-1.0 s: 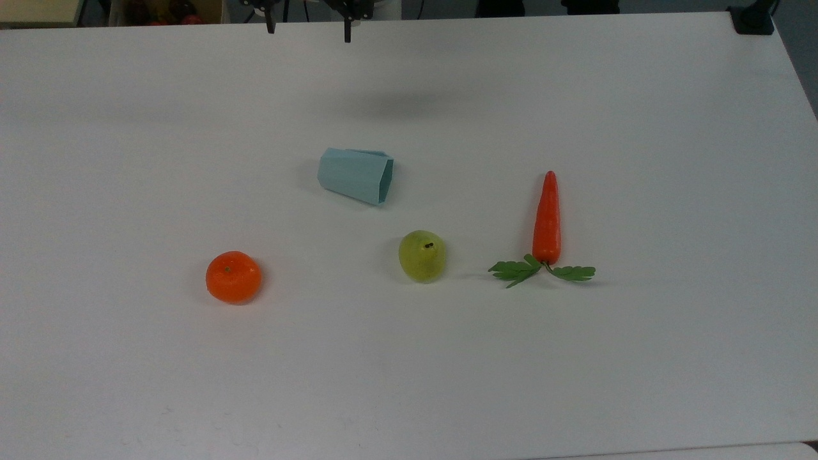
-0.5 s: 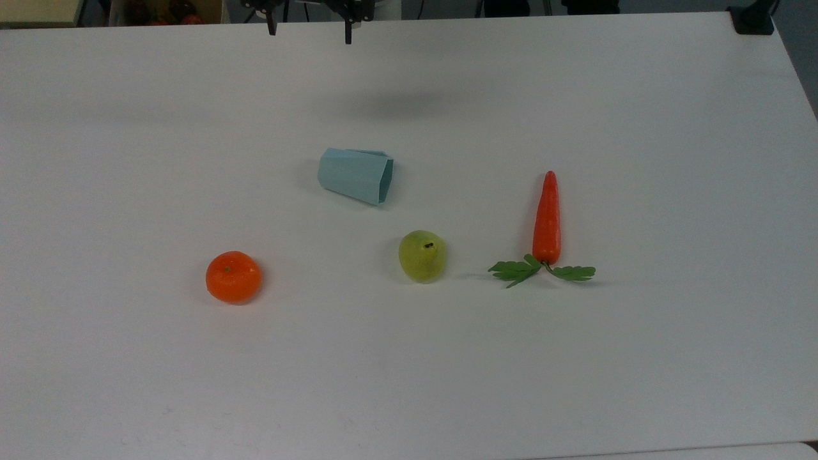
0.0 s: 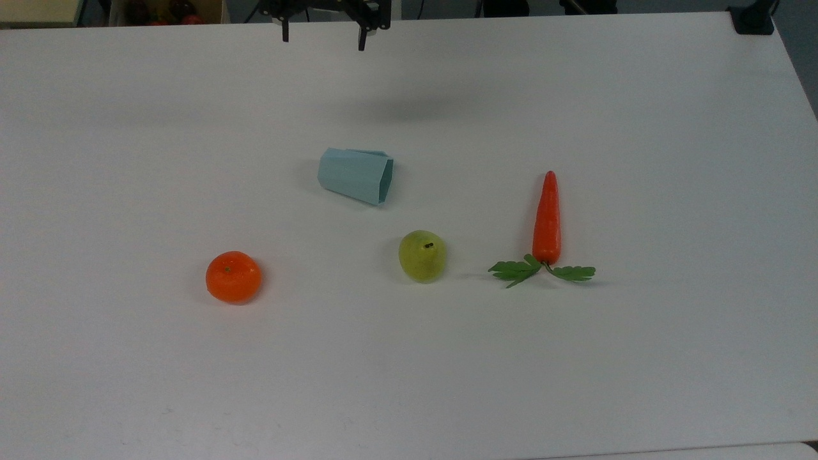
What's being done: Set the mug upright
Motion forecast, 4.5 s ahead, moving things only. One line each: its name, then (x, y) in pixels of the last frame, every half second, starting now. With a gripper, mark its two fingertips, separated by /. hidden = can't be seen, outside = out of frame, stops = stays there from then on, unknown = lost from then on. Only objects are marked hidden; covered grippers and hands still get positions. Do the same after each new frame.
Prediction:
light blue hexagonal mug: (357, 175) (357, 175) (357, 175) (357, 175) (350, 173) (345, 157) (384, 152) (414, 177) stops
gripper: (291, 38)/(359, 46) (347, 76)/(403, 90) (362, 124)/(407, 142) (362, 151)/(402, 175) (341, 164)/(363, 178) (332, 152)/(336, 154) (355, 144)/(360, 146) (397, 190)/(403, 190) (362, 175)/(400, 172) (311, 109)/(375, 112)

